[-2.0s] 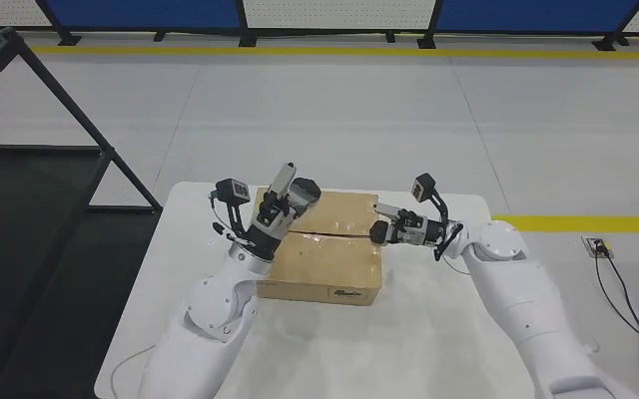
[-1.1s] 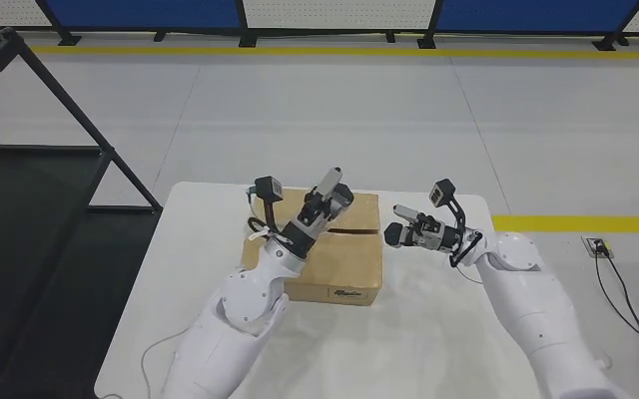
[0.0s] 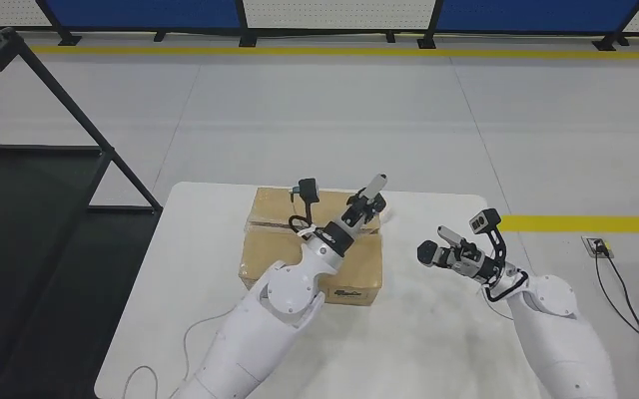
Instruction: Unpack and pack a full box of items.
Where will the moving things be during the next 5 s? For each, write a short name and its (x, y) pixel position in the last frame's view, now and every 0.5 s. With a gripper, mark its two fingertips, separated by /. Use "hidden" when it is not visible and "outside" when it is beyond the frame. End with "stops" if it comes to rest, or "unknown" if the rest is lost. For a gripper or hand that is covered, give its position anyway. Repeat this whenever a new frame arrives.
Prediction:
robot's left gripper: (375, 195)/(382, 176) (372, 179)/(373, 162) (295, 161)/(276, 142) (295, 161)/(276, 142) (277, 169)/(243, 147) (259, 205)/(218, 185) (262, 211)/(222, 189) (258, 214)/(218, 192) (251, 217)/(209, 195) (235, 220)/(186, 202) (213, 225)/(158, 211)
robot's right gripper: (441, 228)/(419, 249) (439, 232)/(415, 251) (441, 228)/(414, 245) (441, 228)/(414, 245) (423, 224)/(398, 238) (386, 204)/(377, 228) (370, 208)/(369, 231) (352, 208)/(360, 231) (332, 209)/(345, 233) (313, 207)/(328, 232) (303, 195)/(316, 225)

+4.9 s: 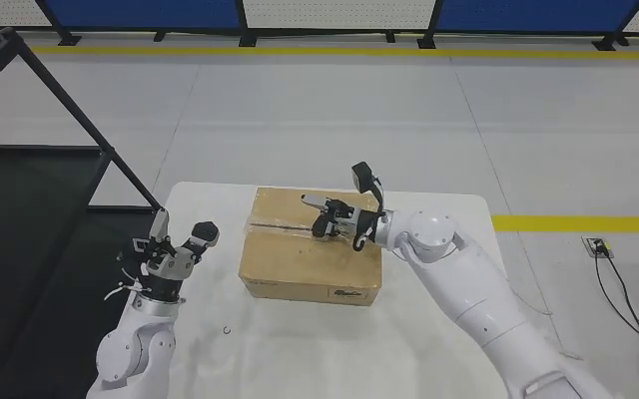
robot's left gripper: (212, 225)/(158, 211) (208, 224)/(152, 209) (180, 228)/(114, 220) (178, 232)/(110, 226) (174, 236)/(104, 232) (178, 238)/(109, 233) (196, 234)/(132, 225) (211, 229)/(152, 216) (222, 222)/(166, 205) (228, 219)/(175, 200) (236, 218)/(186, 198)
robot's right gripper: (303, 195)/(316, 225) (300, 200)/(315, 231) (277, 199)/(296, 230) (254, 198)/(275, 229) (238, 194)/(259, 227) (234, 194)/(254, 228) (247, 196)/(263, 230) (268, 196)/(281, 229) (289, 197)/(299, 227) (299, 204)/(309, 233) (328, 206)/(338, 238)

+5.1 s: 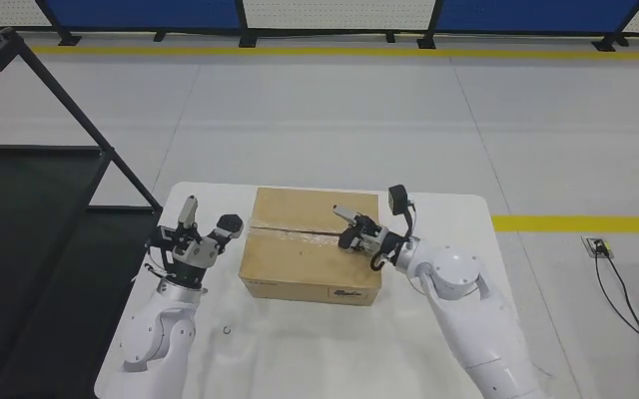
robot's left gripper: (237, 218)/(187, 197) (243, 215)/(196, 193) (247, 214)/(202, 191) (247, 214)/(203, 191) (243, 213)/(197, 190) (232, 214)/(189, 193) (228, 215)/(184, 194) (231, 213)/(188, 192) (227, 215)/(184, 195) (223, 214)/(177, 195) (213, 218)/(161, 203)
robot's right gripper: (335, 205)/(344, 237) (380, 204)/(376, 237) (394, 206)/(384, 239) (393, 207)/(382, 240) (411, 198)/(393, 227) (380, 191)/(370, 224) (377, 194)/(372, 227) (385, 207)/(379, 241) (376, 201)/(374, 236) (386, 185)/(375, 216) (337, 190)/(343, 225)

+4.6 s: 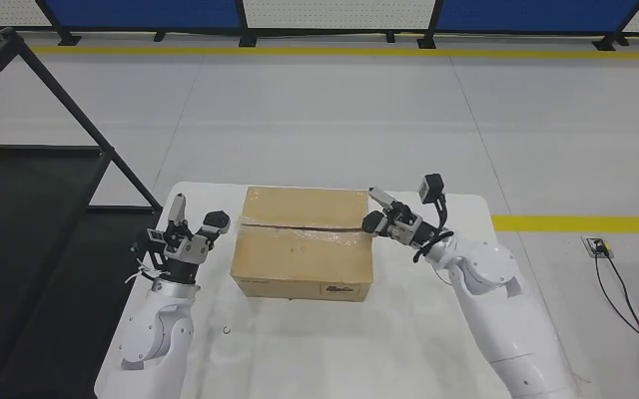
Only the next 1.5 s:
robot's left gripper: (223, 215)/(175, 196) (211, 219)/(158, 204) (194, 222)/(135, 210) (208, 218)/(154, 202)
robot's right gripper: (372, 188)/(366, 220) (330, 190)/(338, 225) (299, 193)/(312, 227) (336, 176)/(329, 200)

